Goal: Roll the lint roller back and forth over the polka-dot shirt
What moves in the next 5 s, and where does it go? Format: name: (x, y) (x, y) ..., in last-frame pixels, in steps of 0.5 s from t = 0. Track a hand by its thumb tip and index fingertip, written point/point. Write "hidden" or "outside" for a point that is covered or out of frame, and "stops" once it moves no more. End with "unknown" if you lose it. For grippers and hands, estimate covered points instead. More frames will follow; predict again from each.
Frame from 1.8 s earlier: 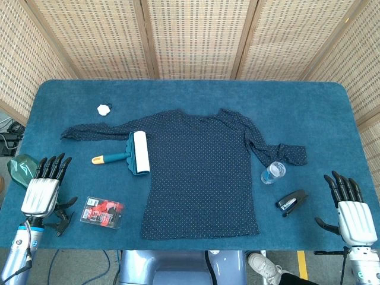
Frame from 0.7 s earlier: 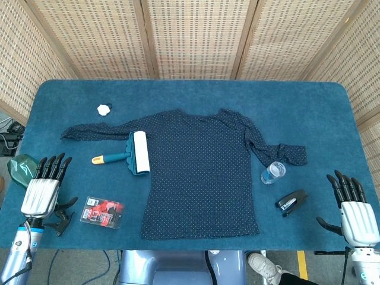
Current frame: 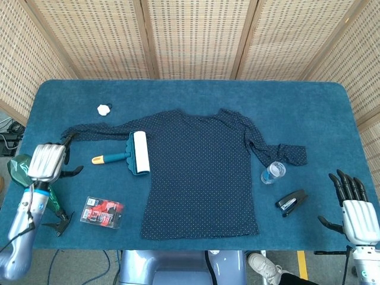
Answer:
teal lint roller: (129, 154) (129, 154) (129, 154) (129, 154) (129, 154) (132, 150) (138, 148) (143, 148) (147, 151) (153, 155) (165, 157)
left robot hand: (83, 167)/(76, 135) (92, 162)/(88, 139) (100, 160)/(98, 144) (105, 163)/(104, 148) (109, 164)/(108, 152) (113, 162)/(111, 151) (117, 158)/(115, 148) (121, 154)/(120, 146) (125, 156)/(126, 147) (131, 161)/(135, 151) (145, 163)/(150, 153)
right robot hand: (318, 217)/(330, 174) (319, 216)/(330, 174) (321, 216)/(332, 173) (323, 214)/(334, 172) stops

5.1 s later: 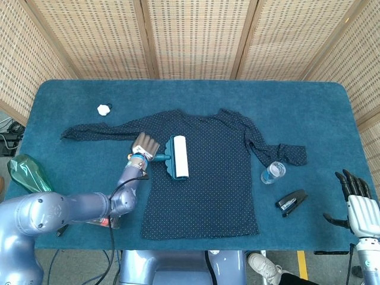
teal lint roller: (168, 157) (180, 159) (175, 160) (155, 160) (139, 160) (146, 160) (164, 160) (182, 161) (174, 160) (147, 158) (135, 156)
left robot hand: (148, 163)/(153, 153) (162, 165)/(168, 155) (158, 165)/(163, 156) (138, 164)/(143, 155) (122, 164)/(127, 155) (129, 164)/(134, 155) (147, 165)/(152, 156) (166, 166)/(172, 157) (159, 165)/(165, 156) (132, 163)/(136, 154) (118, 162)/(122, 152)
right robot hand: (324, 214)/(335, 173) (324, 214)/(336, 173) (323, 215)/(335, 173) (321, 215)/(333, 173) (320, 216)/(331, 174) (321, 215)/(333, 173) (323, 215)/(335, 173) (324, 214)/(335, 173) (322, 215)/(333, 174) (319, 216)/(329, 174) (317, 217)/(326, 175)

